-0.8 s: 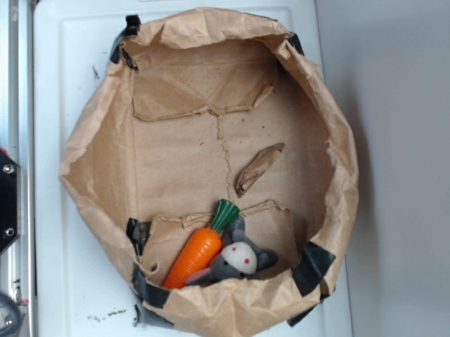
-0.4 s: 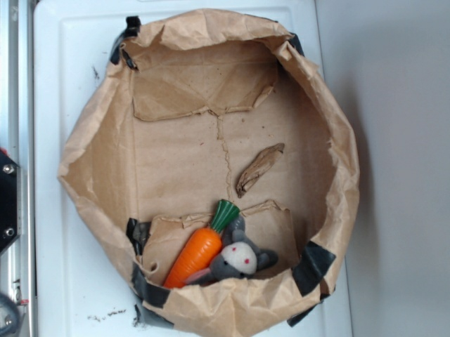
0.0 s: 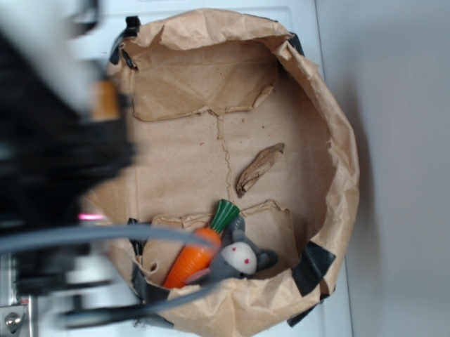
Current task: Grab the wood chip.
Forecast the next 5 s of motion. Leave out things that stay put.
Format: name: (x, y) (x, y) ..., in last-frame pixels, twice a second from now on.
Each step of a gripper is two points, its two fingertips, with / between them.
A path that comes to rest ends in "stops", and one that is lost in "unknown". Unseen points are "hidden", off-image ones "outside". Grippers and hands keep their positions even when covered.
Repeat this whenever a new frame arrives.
black robot gripper: (116, 105)/(116, 176) (190, 99)/(189, 167) (207, 119)/(204, 179) (237, 128)/(233, 182) (247, 132)/(244, 185) (250, 136)/(246, 189) (250, 138)/(247, 191) (258, 140)/(254, 193) (272, 152)/(263, 201) (263, 161)/(254, 193) (276, 160)/(273, 178)

